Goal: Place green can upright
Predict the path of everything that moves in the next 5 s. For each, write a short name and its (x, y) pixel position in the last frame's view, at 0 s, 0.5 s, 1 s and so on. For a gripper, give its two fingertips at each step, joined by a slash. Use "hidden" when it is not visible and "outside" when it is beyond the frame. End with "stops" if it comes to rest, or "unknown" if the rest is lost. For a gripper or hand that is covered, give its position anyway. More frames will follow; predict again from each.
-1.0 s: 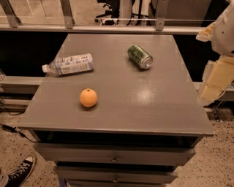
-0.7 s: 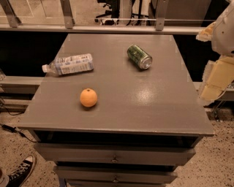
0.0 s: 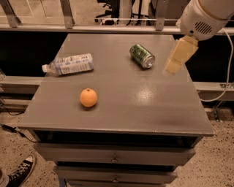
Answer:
green soda can: (142, 56) (142, 56) (142, 57) (141, 57) (141, 57) (141, 57) (141, 57) (141, 54) (143, 46) (144, 41) (144, 35)
robot gripper: (167, 74)/(177, 24) (155, 66)/(167, 27) (142, 58)/(157, 30) (133, 54)/(150, 32) (128, 57)/(150, 35) (123, 60)/(150, 38) (126, 62)/(146, 47) (128, 57)/(145, 45) (130, 47)/(144, 38) (130, 40)/(141, 30) (131, 33)/(139, 23)

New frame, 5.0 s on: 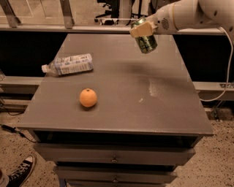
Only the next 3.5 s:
green soda can: (144, 35) (149, 44) (149, 52) (149, 58) (149, 63) (149, 65) stops
robot gripper: (131, 33)/(139, 23) (137, 41)/(145, 29) (140, 49)/(147, 37) (140, 57)/(148, 44) (141, 62)/(150, 48) (145, 72)/(154, 49) (158, 78)/(168, 45) (169, 76)/(180, 42)

